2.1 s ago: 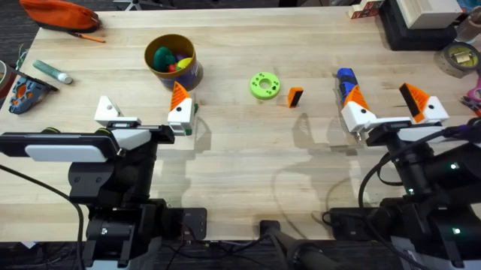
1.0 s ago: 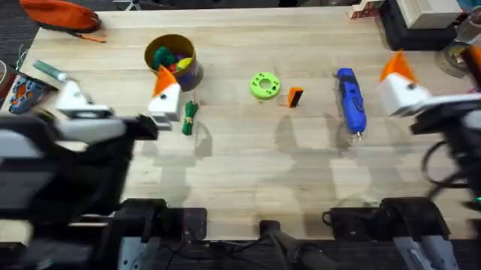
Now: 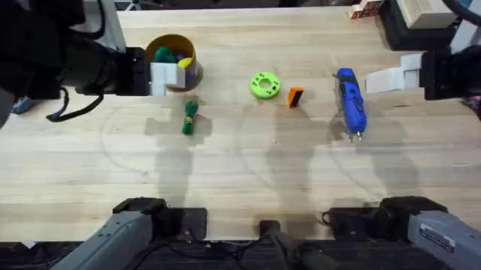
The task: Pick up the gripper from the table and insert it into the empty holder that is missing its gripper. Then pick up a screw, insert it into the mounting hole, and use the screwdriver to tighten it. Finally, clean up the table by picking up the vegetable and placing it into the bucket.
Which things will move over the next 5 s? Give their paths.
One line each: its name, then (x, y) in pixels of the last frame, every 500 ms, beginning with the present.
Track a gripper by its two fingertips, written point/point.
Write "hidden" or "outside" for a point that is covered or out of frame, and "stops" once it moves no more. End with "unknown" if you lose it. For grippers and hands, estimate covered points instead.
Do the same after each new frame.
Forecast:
left gripper: (105, 75)/(177, 73) (132, 101)/(188, 105) (153, 115)/(201, 119) (160, 119)/(204, 125) (165, 117)/(201, 125) (172, 112)/(195, 121) (179, 107)/(190, 116) (167, 98)/(196, 108) (150, 88)/(204, 98) (117, 74)/(194, 78) (81, 60)/(179, 56)

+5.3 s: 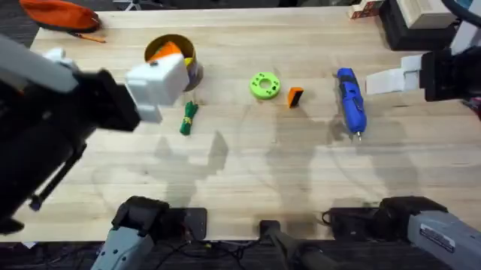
left gripper: (59, 51)/(170, 42) (51, 27)/(173, 26) (68, 30)/(185, 36) (130, 62)/(219, 87) (171, 81)/(240, 121) (195, 100)/(249, 150) (207, 111)/(253, 166) (206, 110)/(253, 165) stops

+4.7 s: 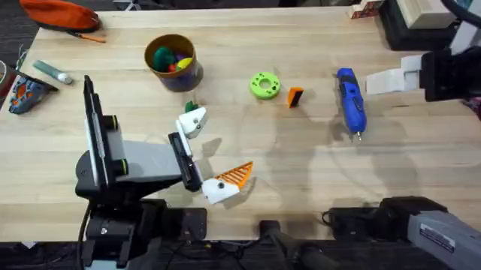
right gripper: (373, 86)/(443, 86) (373, 86)/(443, 86) (373, 85)/(443, 85) (372, 81)/(442, 82) (322, 62)/(375, 63) (289, 81)/(335, 76) (284, 86)/(329, 82) (279, 94)/(321, 91) (277, 96)/(319, 91) (276, 97)/(315, 93) (283, 96)/(309, 94)

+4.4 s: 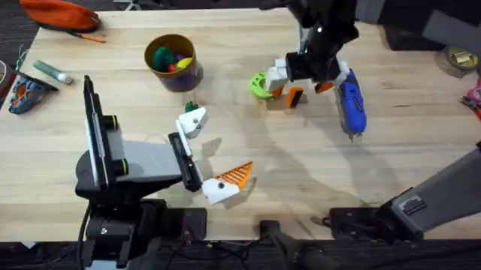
orange gripper finger: (295, 97) (295, 97) (295, 97) (301, 88) (309, 72) (318, 57) (313, 58) (295, 69) (269, 74) (244, 94) (240, 97)
right gripper: (275, 97)/(316, 92) (282, 96)/(310, 94) (288, 96)/(304, 95) (296, 87)/(306, 87) (305, 71)/(314, 74) (314, 55)/(321, 61) (312, 55)/(318, 64) (300, 64)/(306, 75) (280, 68)/(286, 79) (254, 89)/(260, 98) (250, 92)/(256, 101)

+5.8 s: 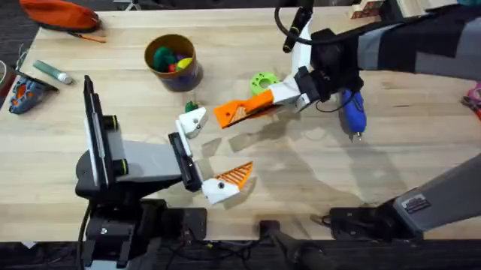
orange gripper finger: (232, 113) (229, 119) (225, 122) (223, 123) (221, 123) (220, 122) (219, 122) (217, 124) stops
right gripper: (241, 107)/(247, 116) (238, 112)/(244, 121) (235, 114)/(242, 124) (232, 115)/(239, 124) (230, 115)/(237, 125) (229, 115)/(236, 125) (228, 115)/(234, 125) (226, 116)/(232, 126) (224, 117)/(230, 127) stops

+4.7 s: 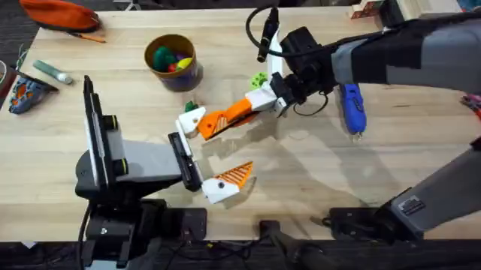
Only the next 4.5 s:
orange gripper finger: (213, 124) (213, 124) (213, 123) (214, 124) (213, 123) (212, 124) (210, 122) (209, 121) (206, 120) (204, 120)
right gripper: (222, 116)/(229, 126) (221, 116)/(228, 126) (220, 115)/(227, 125) (223, 116)/(230, 126) (222, 115)/(229, 126) (220, 116)/(227, 127) (217, 114)/(224, 124) (215, 113)/(222, 124) (212, 111)/(219, 123) (210, 110)/(218, 122)

